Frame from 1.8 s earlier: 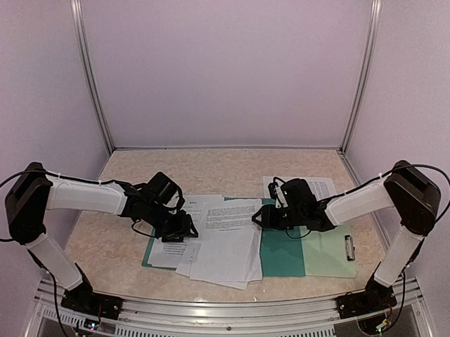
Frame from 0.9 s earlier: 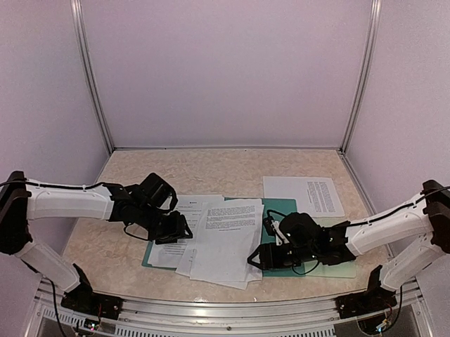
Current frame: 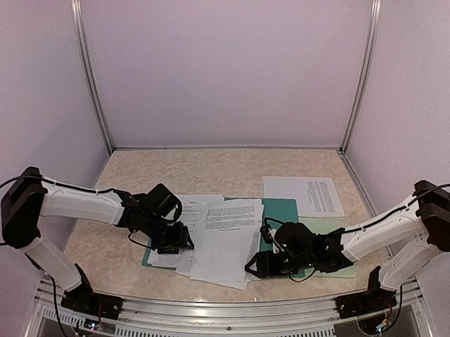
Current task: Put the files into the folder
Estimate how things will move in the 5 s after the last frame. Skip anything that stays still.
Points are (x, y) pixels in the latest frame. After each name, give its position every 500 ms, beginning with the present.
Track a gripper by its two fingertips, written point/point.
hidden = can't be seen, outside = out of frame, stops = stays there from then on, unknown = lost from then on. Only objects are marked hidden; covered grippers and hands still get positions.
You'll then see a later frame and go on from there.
robot's left gripper: (179, 251)/(193, 247) (183, 256)/(197, 251) (185, 257)/(199, 252) (187, 258)/(200, 253) (184, 257)/(198, 253) (184, 257)/(198, 253) (184, 257)/(198, 253) (183, 248)/(198, 244) (186, 224)/(200, 219) (186, 224)/(199, 219) (188, 230)/(201, 225)
robot's right gripper: (245, 268)/(259, 268) (242, 270)/(256, 270) (239, 273)/(253, 273) (236, 273)/(251, 272) (243, 272)/(260, 270) (238, 278)/(254, 275) (232, 281)/(249, 277) (242, 267)/(264, 263) (262, 227)/(280, 229) (251, 224)/(266, 228) (248, 230)/(261, 234)

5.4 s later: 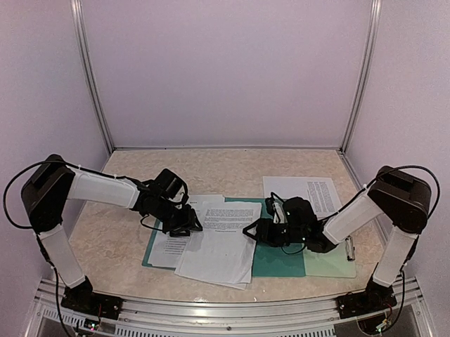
robot's left gripper: (190, 234)/(202, 229) (192, 235)/(203, 231) (193, 236)/(204, 232) (195, 238)/(207, 233) (190, 231)/(202, 227) (183, 235)/(195, 231) (180, 236)/(193, 233) stops
robot's right gripper: (244, 231)/(254, 235) (246, 234)/(251, 237) (248, 234)/(250, 236) (249, 231)/(250, 232) (248, 232)/(255, 235) (251, 251)/(266, 253) (243, 272)/(258, 272) (235, 272)/(250, 271) (231, 273)/(246, 272) (233, 274)/(250, 272) (251, 252)/(270, 251)

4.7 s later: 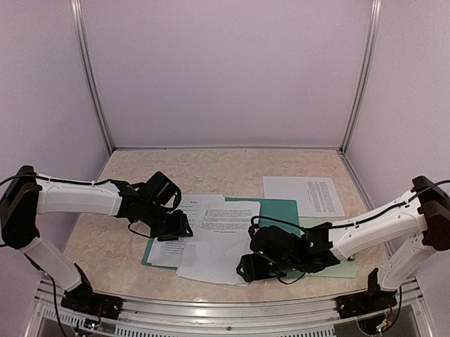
stack of printed white papers: (221, 242) (221, 242) (221, 242) (221, 242) (221, 242) (221, 242) (221, 242) (221, 242) (221, 242) (221, 241) (240, 239)
robot's left gripper: (179, 238)/(192, 235) (181, 235)/(195, 232) (183, 230)/(197, 227) (185, 230)/(198, 226) (195, 235)/(207, 231) (197, 243)/(209, 238) (197, 244)/(208, 240) (197, 244)/(208, 240) (197, 244)/(209, 240) (197, 244)/(209, 240) (191, 231)/(206, 226)
robot's right gripper: (237, 271)/(256, 268) (259, 239)/(276, 240) (252, 227)/(265, 230) (249, 230)/(259, 233) (248, 231)/(257, 234) (247, 231)/(256, 234) (245, 232)/(253, 235) (243, 233)/(249, 236) (245, 237)/(248, 239) (246, 237)/(246, 237) (251, 222)/(251, 222)

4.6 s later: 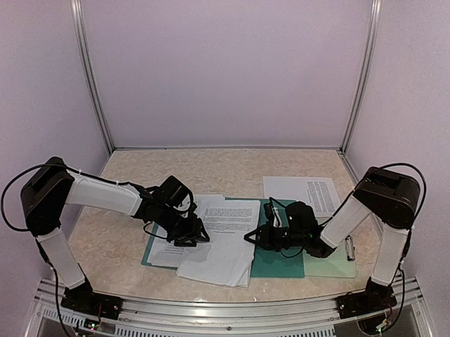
stack of printed white papers: (221, 241) (245, 239) (270, 237) (277, 232) (274, 227) (273, 225) (271, 226) (269, 231) (270, 230) (274, 220) (272, 221)
robot's left gripper: (196, 244)/(209, 240) (189, 224)/(204, 218) (189, 221)/(204, 215) (191, 222)/(207, 217) (193, 223)/(208, 217) (193, 223)/(208, 218) (193, 224)/(208, 219) stops
robot's right gripper: (246, 237)/(246, 237) (261, 212)/(261, 212) (302, 220)/(302, 220) (297, 225)/(297, 225) (294, 215)/(294, 215) (292, 214)/(292, 214) (290, 215)/(290, 215) (288, 221)/(288, 221) (291, 220)/(291, 220) (293, 207)/(293, 207) (290, 212)/(290, 212)

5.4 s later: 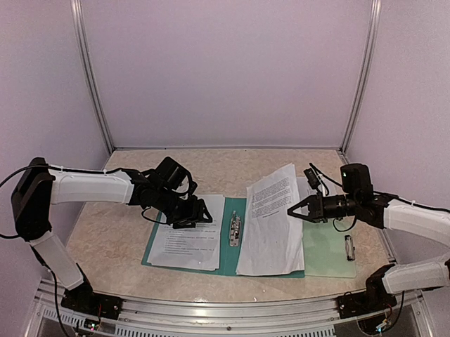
stack of printed white papers: (271, 223) (269, 223) (267, 223) (267, 224) (266, 227) (264, 233) stops
robot's right gripper: (289, 211)/(289, 211) (286, 212)/(286, 212) (285, 213)/(285, 213) (285, 215)/(285, 215) (284, 217)/(284, 217) (283, 222)/(283, 222) (284, 220)/(284, 220) (285, 220)/(285, 220) (286, 223)/(286, 223) (286, 224)/(286, 224) (284, 224)/(291, 224)

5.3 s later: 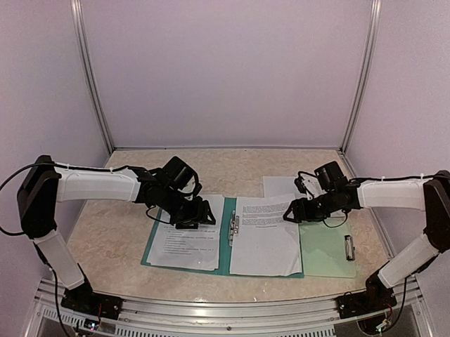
robot's left gripper: (198, 227)/(215, 222) (210, 218)/(227, 216) (224, 207)/(234, 205) (229, 211)/(236, 208) (230, 210)/(238, 206) (230, 211)/(238, 207) (231, 211)/(238, 207) (227, 209)/(234, 205) (229, 210)/(235, 206) (232, 213)/(237, 210) (233, 214)/(235, 213)
robot's right gripper: (284, 217)/(298, 217) (276, 206)/(289, 202) (266, 216)/(275, 213) (266, 221)/(273, 219) (266, 233)/(272, 231) stops

